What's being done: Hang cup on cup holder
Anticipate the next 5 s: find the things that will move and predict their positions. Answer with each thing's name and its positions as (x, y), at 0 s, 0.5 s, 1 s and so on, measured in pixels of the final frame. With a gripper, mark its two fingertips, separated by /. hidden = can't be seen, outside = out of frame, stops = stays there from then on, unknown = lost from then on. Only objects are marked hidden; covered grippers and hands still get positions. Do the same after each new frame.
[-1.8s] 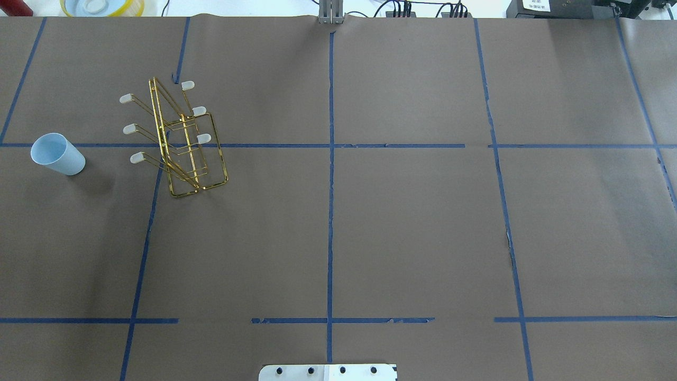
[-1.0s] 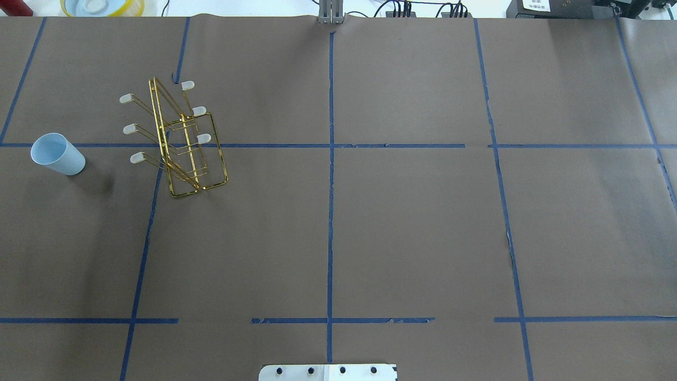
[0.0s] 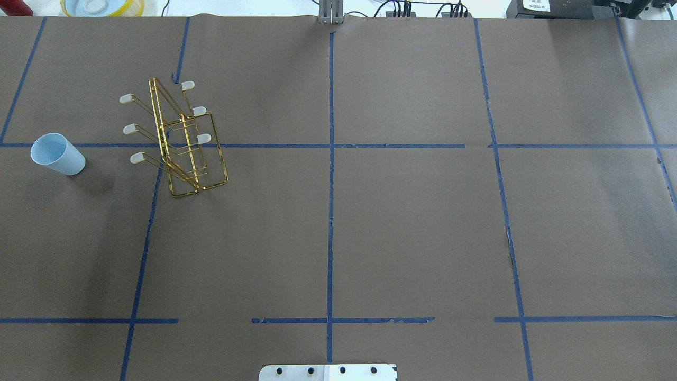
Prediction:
robot's left gripper: outside outside outside outside outside/(6, 105) outside/(14, 102) outside/(31, 98) (5, 100)/(50, 101) (25, 120)/(68, 119) (30, 147)/(72, 142) (24, 158)/(67, 154)

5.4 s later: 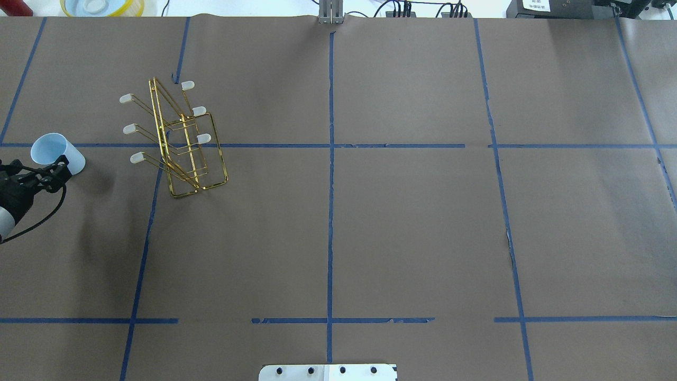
robot's left gripper: (21, 162)/(64, 158) (24, 168)/(66, 165) (36, 169)/(76, 167) (39, 172)/(79, 169) (40, 168)/(80, 165) (42, 157)/(81, 153) (47, 155)/(85, 151) (48, 156)/(86, 152) (50, 154)/(87, 150) stops

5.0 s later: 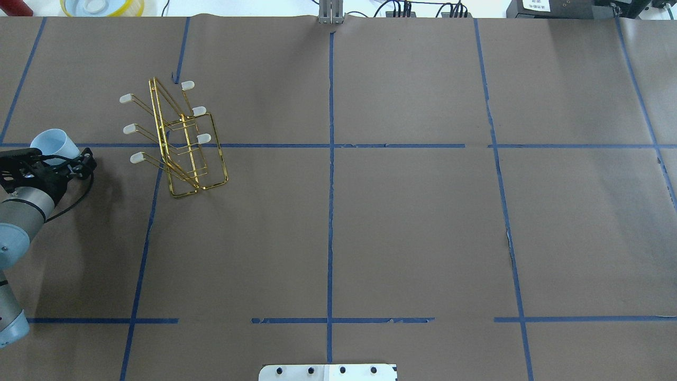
light blue cup: (56, 149) (54, 145) (50, 136) (39, 131) (28, 125) (22, 123) (28, 123) (43, 130) (59, 141) (61, 137) (66, 137)
robot's left gripper: (54, 155)/(88, 151) (57, 151)/(83, 148) (56, 141)/(82, 138) (55, 126)/(81, 122) (33, 126)/(62, 122) (23, 126)/(59, 130) (14, 120)/(54, 131) (15, 118)/(53, 134) (29, 125)/(61, 144) (31, 109)/(51, 132) (48, 103)/(52, 124)

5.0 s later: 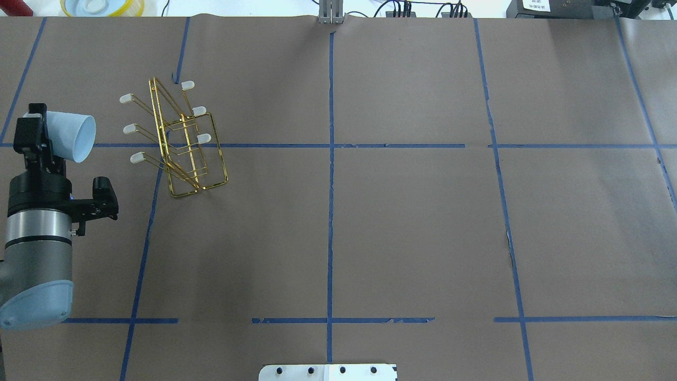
light blue cup: (66, 137) (74, 138) (82, 140) (89, 143) (94, 148) (102, 150) (109, 153) (116, 155) (119, 156) (131, 159) (139, 161)
robot's left gripper: (47, 104)/(52, 124) (53, 103)/(51, 121) (64, 105)/(52, 119) (85, 118)/(67, 130) (95, 126)/(76, 135) (101, 127)/(79, 135) (110, 129)/(87, 137) (117, 132)/(94, 140) (125, 135)/(102, 142) (139, 138)/(116, 144) (143, 142)/(121, 148)

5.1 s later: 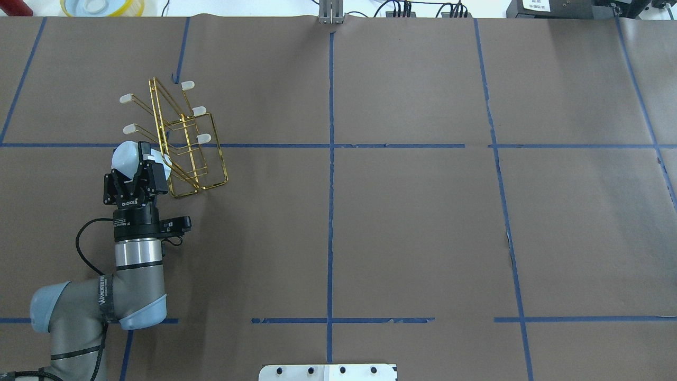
robot's left gripper: (144, 142)/(121, 149) (146, 144)/(120, 151) (147, 145)/(115, 154) (125, 140)/(93, 150) (76, 130)/(51, 143) (22, 125)/(26, 141) outside/(22, 143) outside/(46, 147) (18, 119)/(68, 153) (31, 142)/(67, 175) (10, 131)/(45, 157)

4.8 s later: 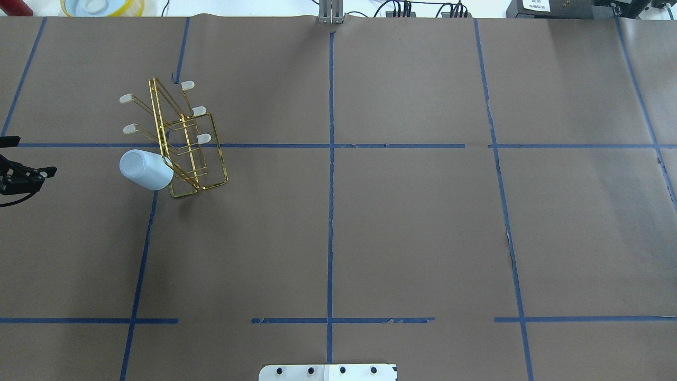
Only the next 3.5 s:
robot's left gripper: (21, 142)/(55, 171) outside/(21, 142) outside outside outside outside outside outside

